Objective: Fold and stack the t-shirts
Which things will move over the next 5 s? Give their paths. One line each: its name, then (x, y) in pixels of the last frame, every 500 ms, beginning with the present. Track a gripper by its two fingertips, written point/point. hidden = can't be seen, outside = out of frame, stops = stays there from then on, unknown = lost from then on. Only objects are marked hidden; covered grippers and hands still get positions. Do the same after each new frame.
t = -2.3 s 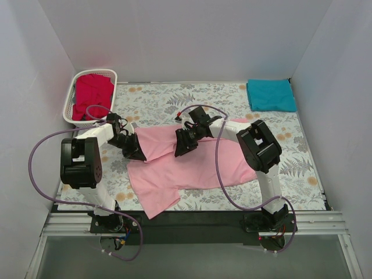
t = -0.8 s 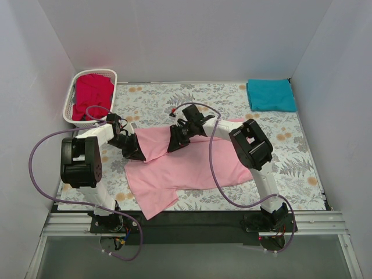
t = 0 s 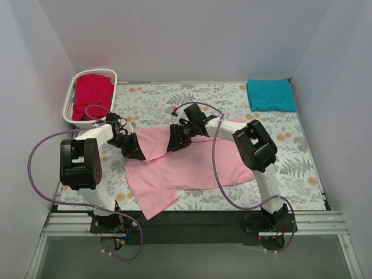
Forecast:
pink t-shirt: (186, 163) (186, 163) (186, 163) (186, 163) (186, 163) (186, 158) (186, 148) (185, 144) stops
robot's left gripper: (148, 157)/(148, 157) (148, 157)/(148, 157) (148, 158)/(148, 158) (146, 159)/(148, 156) (144, 134)/(146, 131) (142, 135)/(144, 133) (143, 115)/(145, 112) (141, 122)/(144, 119) (138, 152)/(142, 149) (138, 155)/(142, 152) (137, 157)/(140, 155)
robot's right gripper: (167, 150)/(172, 150) (168, 152)/(171, 152) (169, 151)/(169, 151) (170, 156)/(175, 155) (197, 120)/(207, 116) (220, 128)/(230, 126) (225, 113)/(236, 111) (238, 127)/(243, 123) (245, 159)/(249, 157) (245, 159)/(251, 158) (249, 161)/(249, 161)

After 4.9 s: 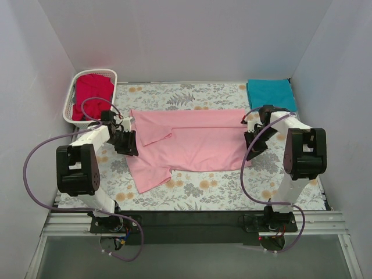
robot's left gripper: (137, 156)/(141, 153) (137, 160)/(139, 158) (138, 152)/(143, 149) (137, 187)/(142, 190) (138, 185)/(143, 188) (140, 187)/(145, 190) (141, 197)/(145, 200) (145, 193)/(145, 193) (143, 189)/(143, 189) (147, 172)/(147, 172) (147, 137)/(147, 137)
robot's right gripper: (248, 160)/(248, 160) (251, 167)/(252, 167) (248, 158)/(260, 152) (245, 173)/(249, 163) (247, 170)/(249, 164) (248, 170)/(249, 167) (249, 166)/(249, 166) (249, 166)/(249, 166) (250, 167)/(250, 167) (254, 162)/(254, 162) (250, 146)/(250, 146)

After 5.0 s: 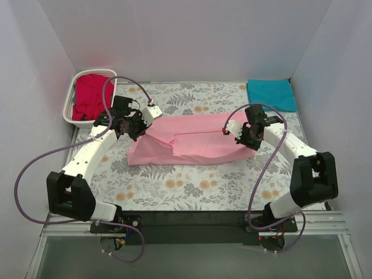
robot's left gripper: (147, 138)/(147, 138) (149, 132)/(149, 132) (147, 129)/(147, 129) (146, 125)/(146, 125) (146, 125)/(146, 125) (145, 125)/(145, 125) (145, 129)/(145, 129) (144, 129)/(144, 129) (143, 129)/(143, 129) (141, 130)/(144, 130) (147, 123)/(150, 121)
robot's right gripper: (250, 147)/(250, 147) (249, 137)/(249, 137) (250, 137)/(250, 137) (250, 136)/(250, 136) (249, 135)/(249, 135) (249, 136)/(249, 136) (248, 134)/(248, 134) (248, 133)/(248, 133) (248, 131)/(248, 131) (246, 132)/(248, 128) (242, 126)/(245, 122)

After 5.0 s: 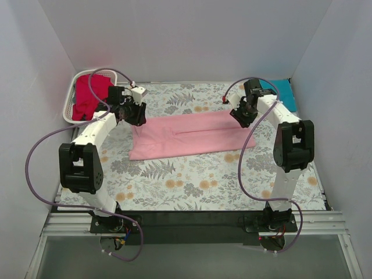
pink t-shirt: (192, 134) (191, 136) (190, 140) (189, 141) (188, 142) (184, 145) (184, 145) (186, 142) (187, 128) stops
robot's left gripper: (145, 122)/(149, 121) (155, 144)/(157, 143) (155, 110)/(158, 109) (162, 118)/(165, 116) (168, 127)/(168, 126) (175, 114)/(178, 113) (175, 124)/(177, 122) (177, 133)/(179, 131) (176, 119)/(177, 117) (161, 97)/(171, 90) (158, 167)/(166, 174)
robot's right gripper: (242, 127)/(246, 121) (238, 140)/(239, 138) (214, 180)/(214, 177) (217, 150)/(219, 148) (212, 169)/(213, 169) (200, 148)/(201, 147) (198, 128)/(199, 128) (197, 131)/(198, 131) (198, 116)/(201, 115) (205, 87)/(218, 72) (213, 170)/(214, 154)

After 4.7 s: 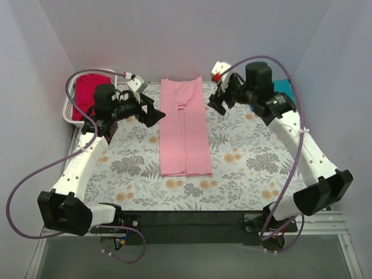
pink t-shirt: (184, 128) (184, 128) (184, 128) (184, 128) (184, 128) (184, 128) (184, 128) (183, 131) (182, 137) (181, 140) (181, 141)
robot's left gripper: (158, 109)/(168, 109) (159, 180)/(164, 188) (162, 181)/(165, 185) (164, 179)/(166, 183) (168, 175)/(170, 179) (168, 178)/(170, 182) (170, 177)/(170, 177) (169, 178)/(169, 178) (168, 188)/(168, 188) (166, 192)/(166, 192) (166, 194)/(166, 194)
robot's right gripper: (207, 104)/(217, 86) (216, 175)/(216, 161) (210, 176)/(209, 166) (206, 178)/(205, 170) (203, 176)/(202, 170) (200, 172)/(200, 172) (200, 170)/(200, 170) (204, 172)/(204, 172) (206, 185)/(206, 183) (206, 194)/(204, 185) (204, 195)/(202, 185)

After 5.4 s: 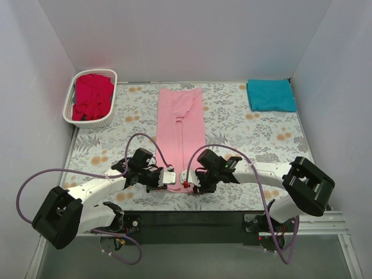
pink t-shirt: (181, 141) (181, 141) (182, 139) (182, 130) (181, 126) (179, 124) (178, 122) (177, 121) (177, 121) (181, 128) (187, 139)
robot's left gripper: (166, 193)/(166, 193) (166, 192)/(166, 192) (170, 181)/(170, 181) (168, 144)/(168, 144) (165, 128)/(165, 128) (164, 127)/(164, 127) (163, 123)/(163, 123) (155, 107)/(162, 112) (159, 126)/(161, 126) (166, 147)/(167, 147) (166, 163)/(170, 163)
robot's right gripper: (200, 193)/(199, 186) (198, 189)/(198, 189) (205, 183)/(205, 183) (201, 146)/(201, 146) (196, 129)/(196, 129) (195, 126)/(195, 126) (193, 121)/(193, 121) (194, 124)/(194, 113) (188, 129)/(189, 123) (193, 146)/(195, 141) (211, 164)/(213, 157)

